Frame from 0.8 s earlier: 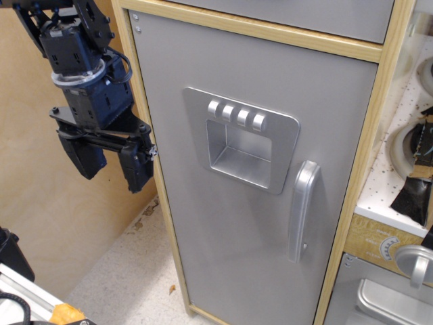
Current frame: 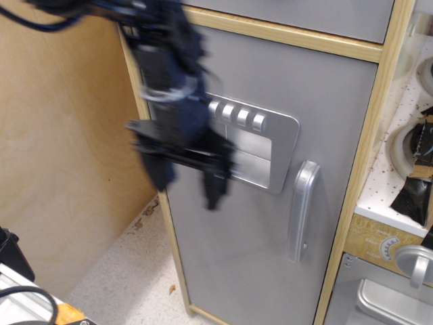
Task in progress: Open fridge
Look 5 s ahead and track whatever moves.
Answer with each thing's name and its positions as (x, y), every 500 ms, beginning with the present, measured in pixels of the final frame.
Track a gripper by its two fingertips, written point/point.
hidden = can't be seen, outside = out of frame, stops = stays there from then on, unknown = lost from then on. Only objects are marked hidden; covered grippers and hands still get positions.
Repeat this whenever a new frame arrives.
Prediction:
silver fridge door: (249, 172) (249, 172) (249, 172) (249, 172) (249, 172) (236, 188) (228, 197) stops
black robot gripper: (163, 189)/(213, 208) (241, 213)/(295, 231) (271, 203)/(322, 222) (285, 196)/(332, 212) (290, 198)/(313, 206) (252, 230)/(277, 238) (226, 267)/(262, 275) (217, 312)/(278, 317) (308, 322)/(380, 324) (371, 284)/(432, 302) (346, 234)/(400, 262)

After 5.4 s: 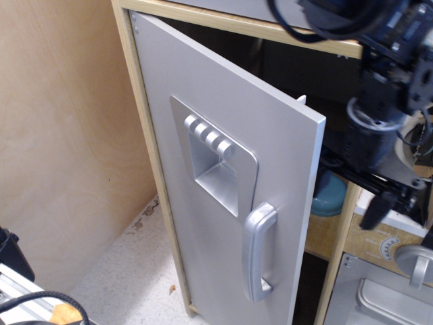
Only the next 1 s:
silver fridge door: (229, 196) (203, 209) (146, 223)
black robot gripper: (315, 196)/(366, 229) (258, 192)/(302, 226) (176, 183)/(223, 207)

